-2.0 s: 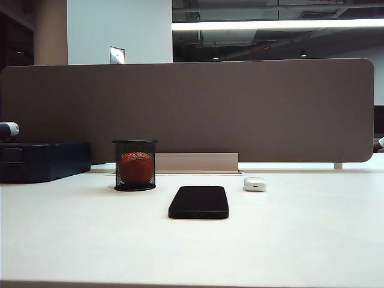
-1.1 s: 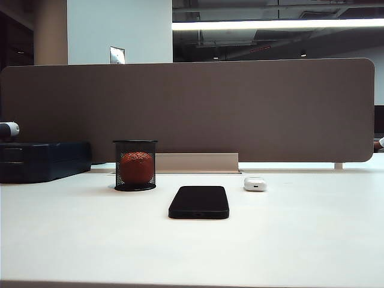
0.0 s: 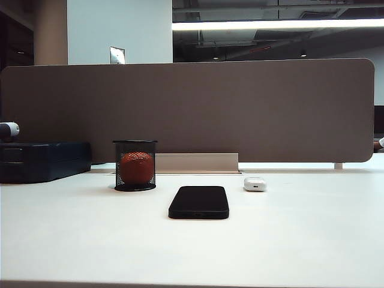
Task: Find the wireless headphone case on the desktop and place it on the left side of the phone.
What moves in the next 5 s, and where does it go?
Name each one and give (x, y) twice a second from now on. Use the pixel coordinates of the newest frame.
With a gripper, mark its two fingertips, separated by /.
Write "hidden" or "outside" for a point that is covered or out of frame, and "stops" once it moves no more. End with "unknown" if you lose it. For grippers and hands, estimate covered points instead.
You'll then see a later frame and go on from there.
robot's right gripper: outside outside outside outside outside outside outside (280, 38)/(317, 60) (244, 105)/(279, 118) (235, 153)/(271, 161) (235, 171)/(271, 178)

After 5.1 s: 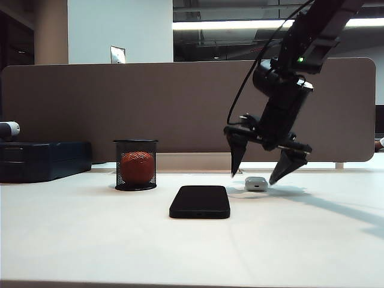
white wireless headphone case: (255, 184) (255, 184) (255, 184) (256, 184) (258, 156) (257, 120) (242, 83) (193, 76) (164, 107) (150, 165) (152, 190)
robot's right gripper: (233, 175)/(270, 183) (235, 182)/(273, 187) (241, 184)/(271, 187) (247, 185)/(264, 187) (247, 170)/(263, 173) (248, 115)/(265, 119) (239, 82)/(255, 91) (185, 74)/(204, 84) (142, 95)/(162, 104) (136, 168)/(156, 171) (141, 193)/(161, 194)

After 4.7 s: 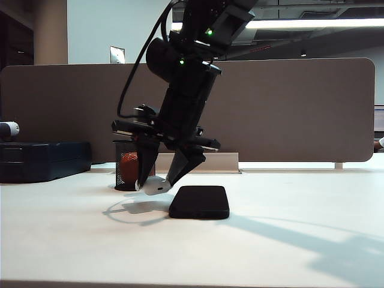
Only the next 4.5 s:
white wireless headphone case: (154, 185) (150, 193) (148, 197) stops
robot's right gripper: (143, 185)/(163, 187) (140, 195)/(160, 197) (137, 189)/(166, 191) (196, 116)/(207, 117) (287, 34)/(287, 34) outside outside outside outside outside

